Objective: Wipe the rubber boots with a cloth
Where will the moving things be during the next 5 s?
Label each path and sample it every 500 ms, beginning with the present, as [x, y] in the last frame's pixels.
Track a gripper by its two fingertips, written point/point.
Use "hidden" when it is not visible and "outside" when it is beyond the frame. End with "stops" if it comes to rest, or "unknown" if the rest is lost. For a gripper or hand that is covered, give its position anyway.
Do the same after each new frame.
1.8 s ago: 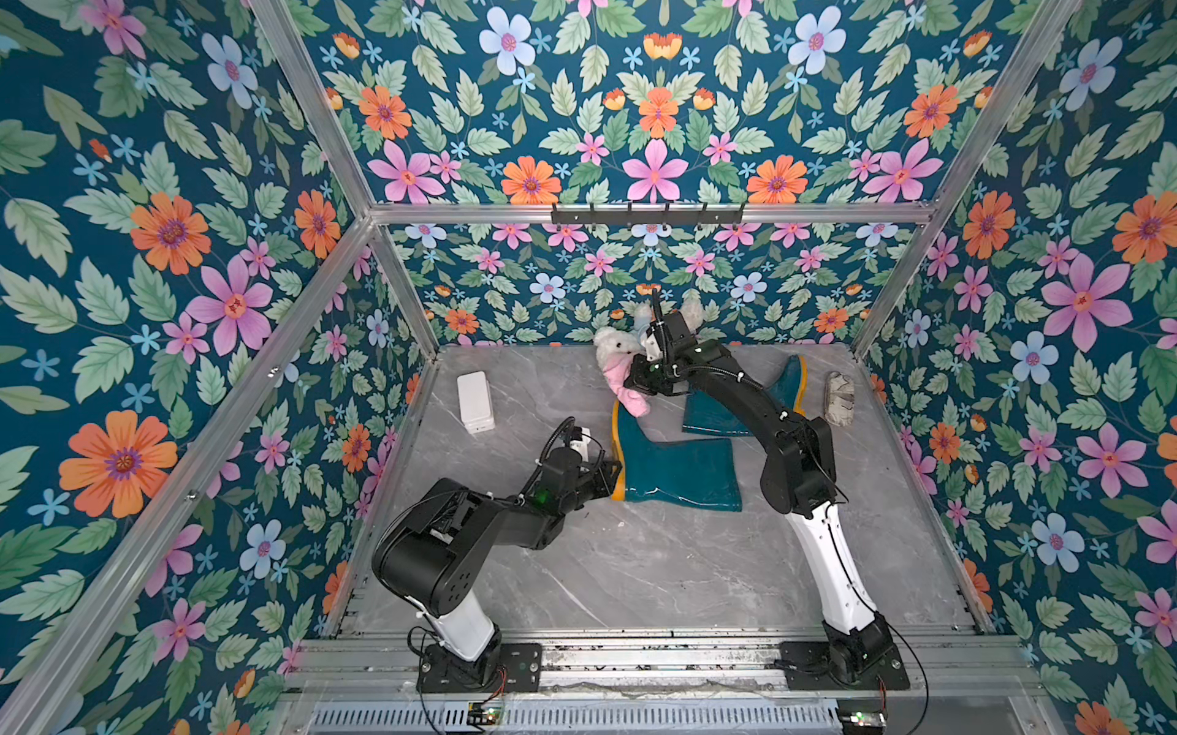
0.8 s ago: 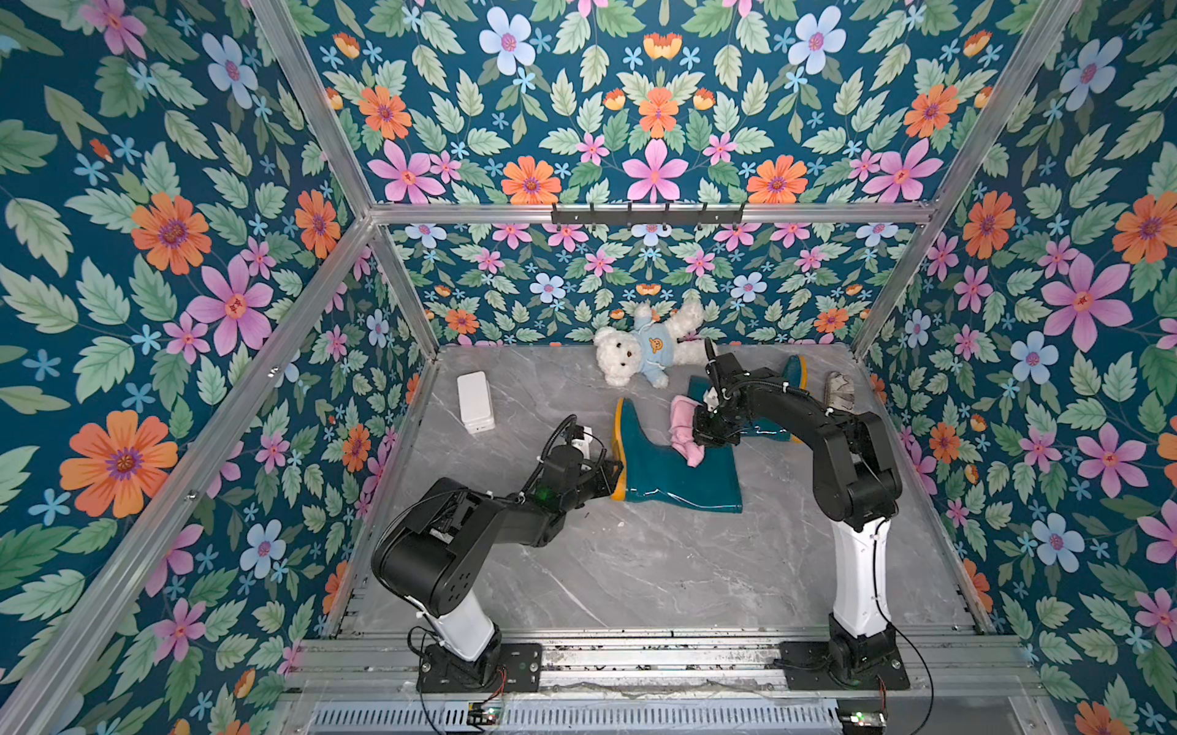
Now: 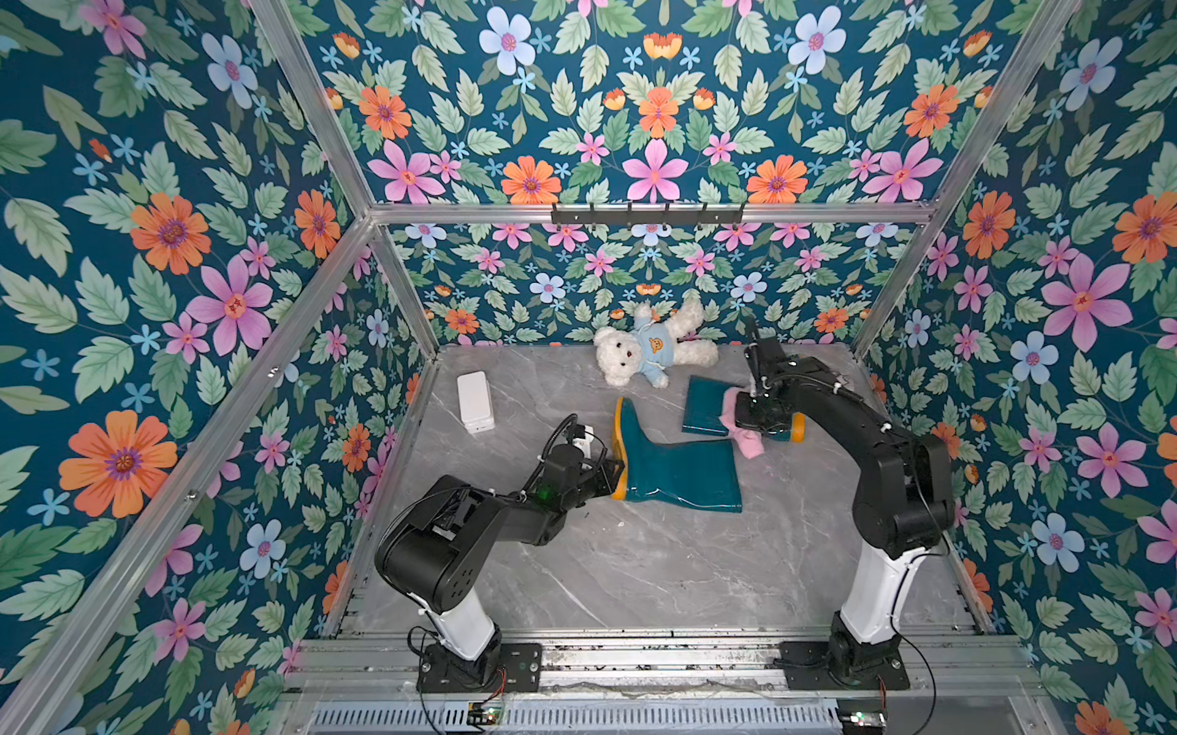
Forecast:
teal rubber boot: [669, 465] [669, 465] [669, 465] [669, 465] [667, 467] [654, 474] [636, 480] stops
pink cloth: [741, 421] [640, 391] [644, 433] [648, 458] [688, 483] [785, 501] [818, 511] stops
robot's left gripper: [615, 476]/[623, 474] [615, 476]/[623, 474] [615, 476]/[623, 474] [615, 476]/[623, 474] [612, 476]/[620, 474] [588, 490]/[601, 486] [572, 496]/[589, 493] [540, 481]/[581, 476] [543, 458]/[592, 457] [653, 493]/[684, 526] [686, 516]/[703, 556]
robot's right gripper: [746, 426]/[750, 426] [646, 393]/[650, 393] [635, 434]/[638, 434] [636, 463]/[640, 463] [667, 510]/[670, 509] [798, 505]/[801, 507] [804, 514]/[808, 516] [786, 470]/[829, 493] [801, 453]/[848, 476] [795, 453]/[838, 479] [796, 455]/[839, 482]

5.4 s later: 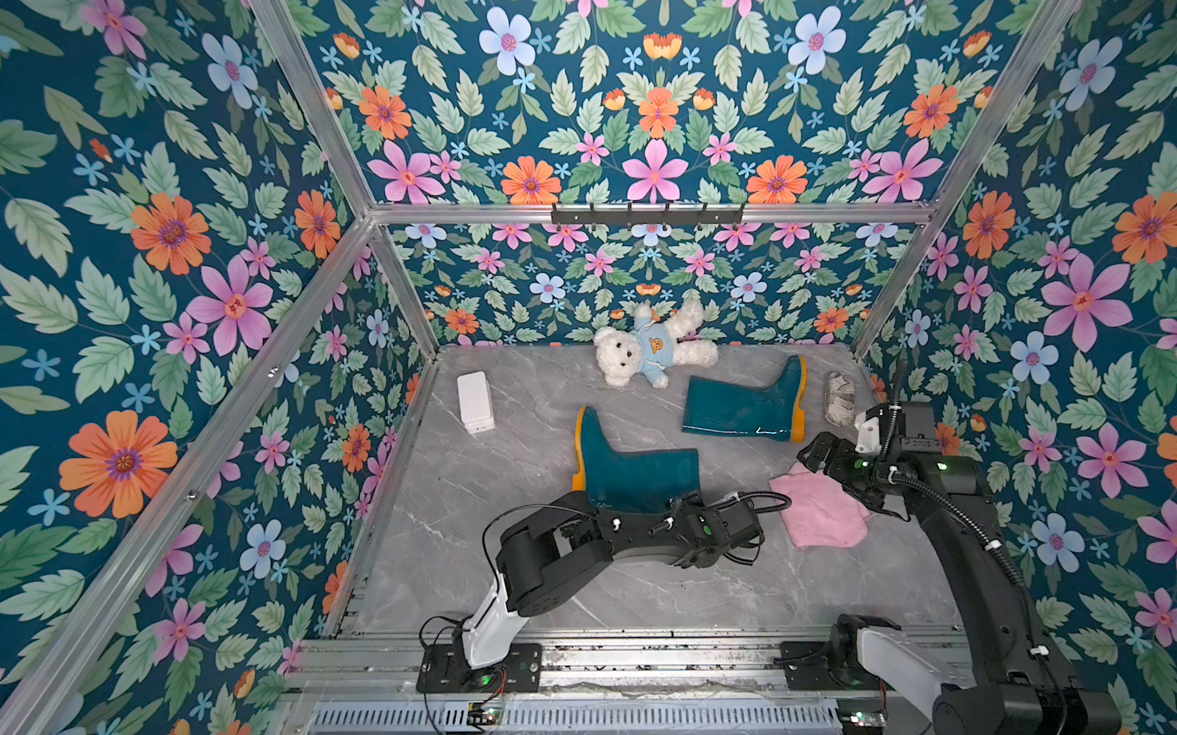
teal rubber boot: [629, 476] [574, 448] [551, 421] [550, 393] [552, 368] [549, 366] [544, 376] stops
robot's left gripper: [679, 503]/[693, 532] [624, 483]/[624, 484] [585, 419]/[586, 420] [599, 370]/[600, 371] [585, 352]/[585, 352] [569, 355]/[570, 355] [557, 371]/[583, 380] [553, 368]/[586, 373] [613, 391]/[652, 408] [658, 420]/[689, 421] [676, 434]/[701, 421]
robot's right gripper: [799, 455]/[842, 481] [797, 455]/[839, 481] [793, 458]/[834, 485] [790, 459]/[831, 486] [789, 460]/[829, 487] [788, 463]/[828, 490] [788, 462]/[827, 489] [787, 461]/[826, 488] [767, 444]/[805, 465] [774, 446]/[812, 469] [786, 450]/[826, 472]

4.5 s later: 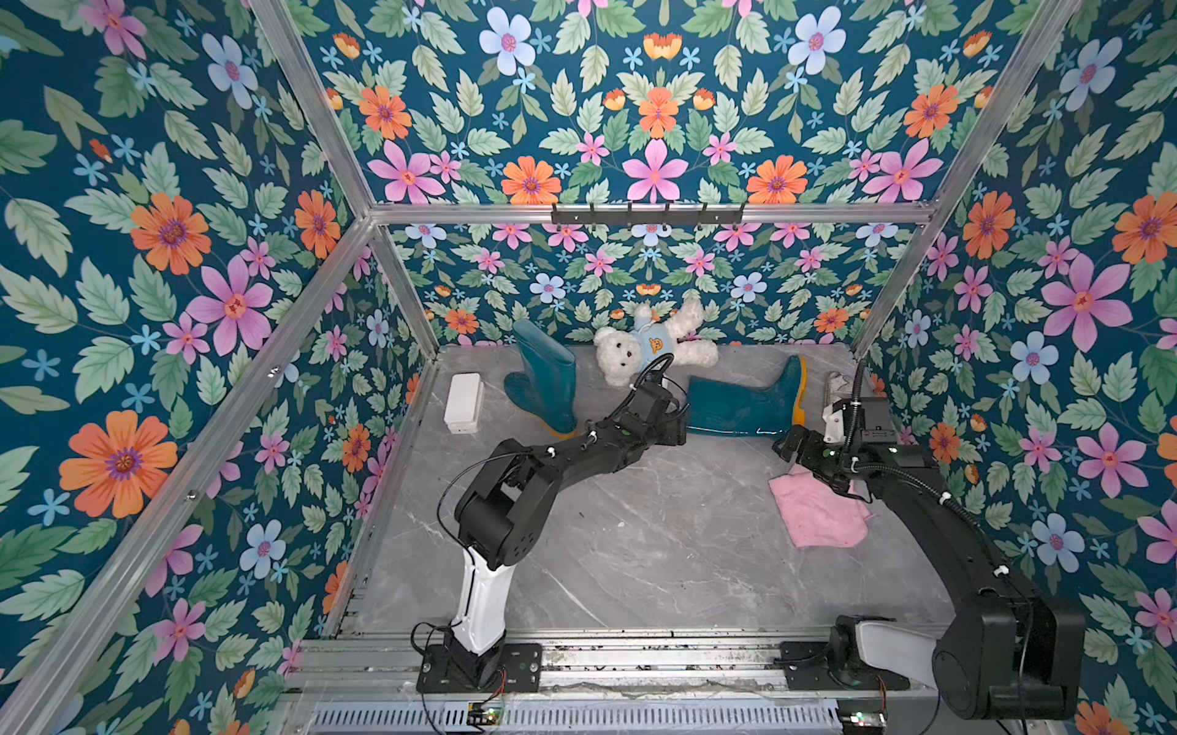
teal rubber boot: [750, 404] [750, 404] [750, 404] [749, 405] [737, 417] [714, 460] [676, 506] [664, 515] stops
pink cloth: [818, 507] [818, 507] [818, 507] [818, 507] [818, 507] [818, 507] [818, 507] [818, 507] [818, 508] [814, 505] [782, 474]
robot's left gripper: [658, 420]/[689, 421] [676, 434]/[701, 421] [683, 436]/[704, 422] [690, 430]/[702, 421] [680, 433]/[682, 433] [672, 508]/[673, 507] [610, 562]/[612, 562] [595, 549]/[599, 547] [573, 553]/[608, 540] [539, 533]/[580, 515] [569, 519]/[595, 510]
robot's right gripper: [774, 446]/[812, 469] [786, 450]/[826, 472] [786, 450]/[826, 472] [789, 447]/[828, 470] [792, 444]/[831, 467] [795, 442]/[834, 466] [798, 451]/[837, 476] [794, 479]/[837, 505] [782, 479]/[823, 505] [798, 497]/[800, 498] [774, 461]/[779, 463]

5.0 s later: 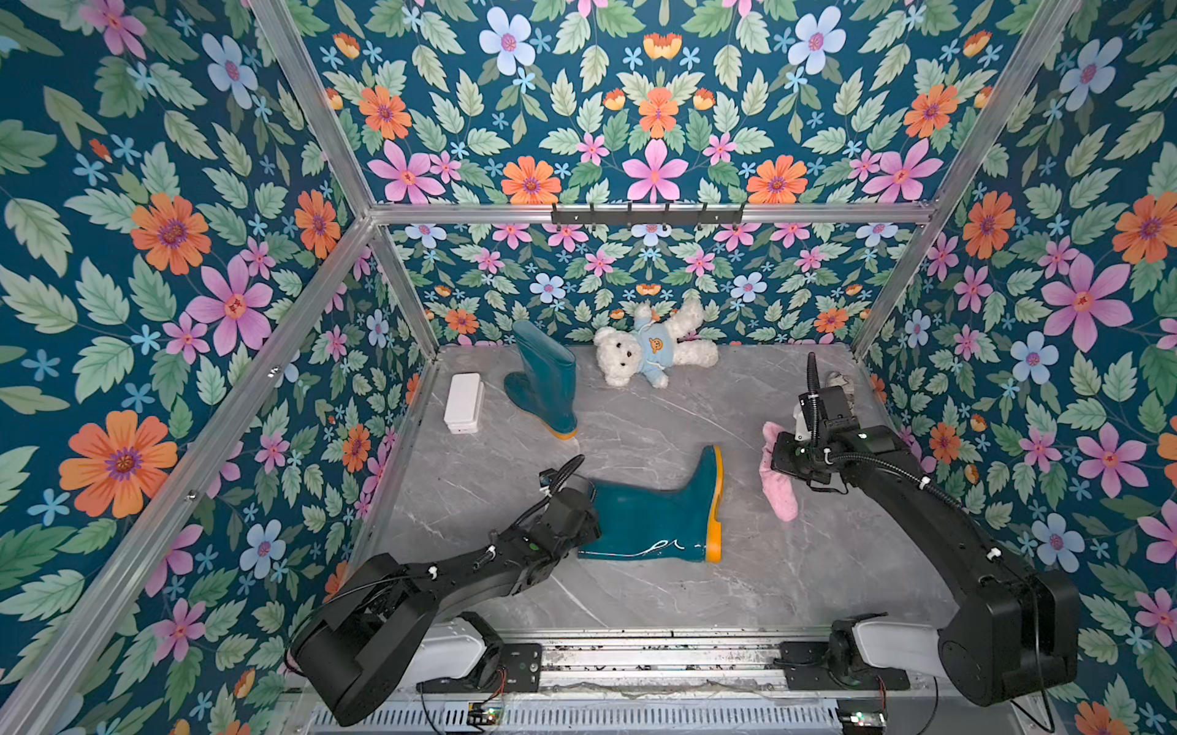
pink cloth: [780, 472] [778, 481] [758, 481] [632, 502] [623, 509] [661, 512] [668, 508] [625, 536] [703, 521] [628, 539] [650, 552]
robot's right gripper: [774, 461]/[779, 462] [773, 470]/[777, 471] [749, 470]/[754, 471] [614, 488]/[618, 487] [603, 502]/[607, 501] [674, 499]/[678, 498] [675, 492]/[679, 490] [603, 534]/[607, 532] [693, 519]/[697, 518] [616, 522]/[620, 520] [642, 552]/[646, 550]

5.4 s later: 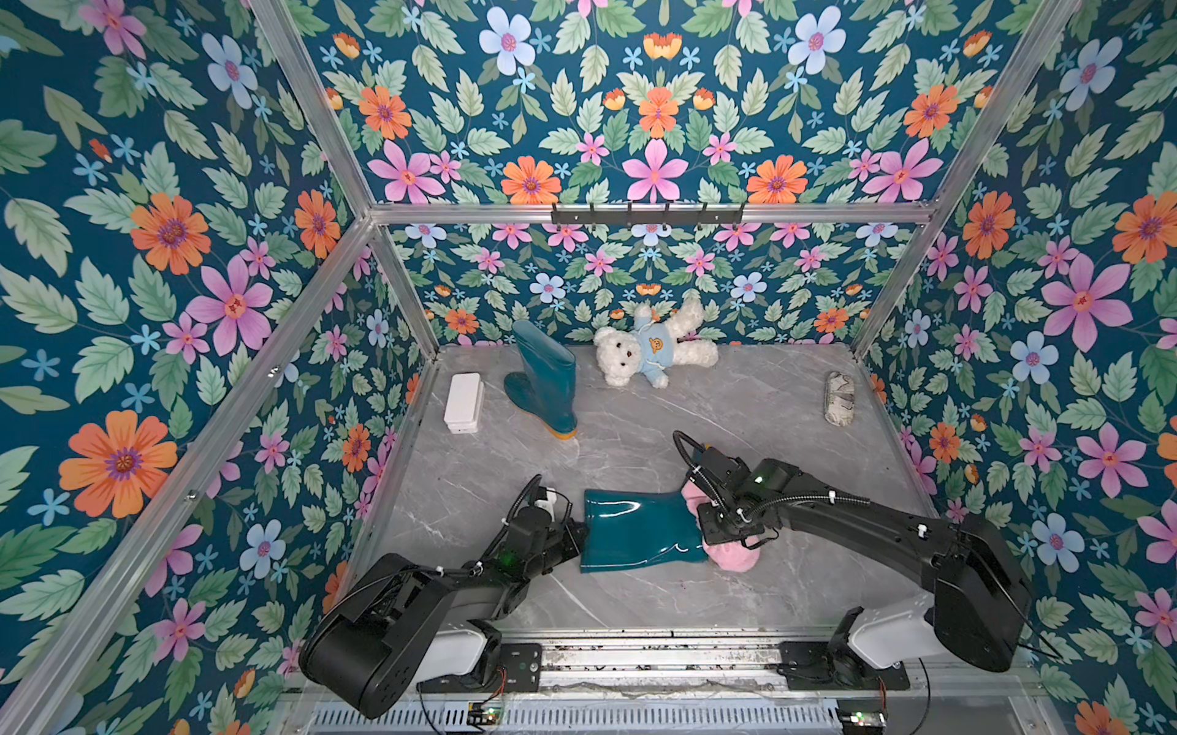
teal rubber boot: [660, 520] [660, 520] [660, 520] [660, 520] [659, 519] [659, 517] [660, 516] [661, 519] [661, 533] [658, 550] [656, 549]
pink cloth: [723, 529] [676, 553] [656, 565] [700, 537] [690, 514] [685, 483] [687, 459] [696, 470] [698, 514] [680, 570] [697, 566]
robot's right gripper: [713, 532]/[717, 532] [600, 557]/[604, 554] [645, 563]/[649, 561] [714, 545]/[718, 544] [679, 515]/[683, 513] [677, 470]/[681, 470] [680, 461]/[684, 460] [689, 454]/[693, 453] [690, 520]/[694, 518] [665, 573]/[669, 571] [655, 589]/[659, 587]

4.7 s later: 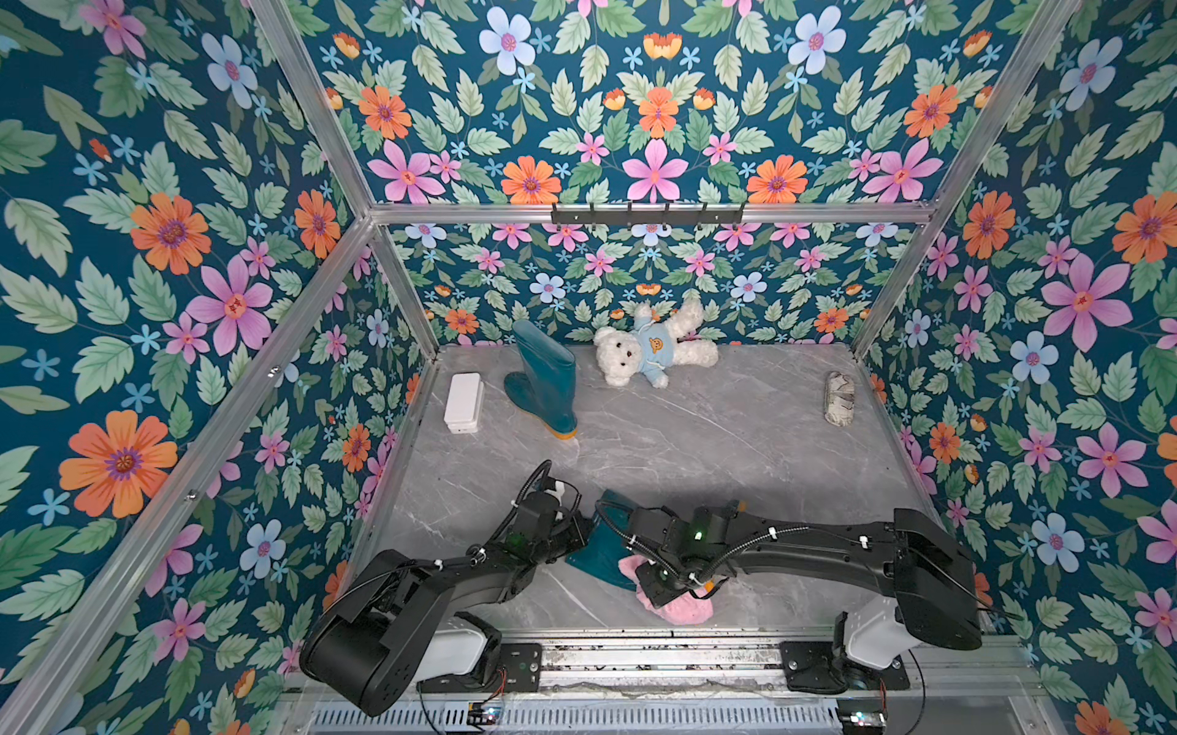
teal rubber boot: [658, 551] [655, 548] [633, 507] [595, 474] [640, 509] [661, 508] [681, 507] stops
pink cloth: [669, 592] [715, 549] [793, 503] [800, 501] [806, 498] [806, 490] [806, 483] [796, 477] [763, 463] [694, 461] [652, 473]
robot's left gripper: [589, 524]/[590, 524] [587, 515]/[588, 515] [574, 467]/[575, 466] [627, 451]/[629, 451] [716, 473]/[717, 473] [745, 472]/[770, 473] [636, 485]/[664, 486] [613, 506]/[636, 506] [619, 510]/[640, 510] stops
robot's right gripper: [652, 590]/[657, 587] [698, 546]/[703, 545] [777, 496]/[782, 497] [785, 492]/[790, 493] [800, 487]/[805, 489] [811, 474]/[816, 476] [802, 470]/[806, 472] [786, 467]/[790, 469] [751, 454]/[756, 455] [686, 448]/[690, 448] [636, 466]/[640, 467]

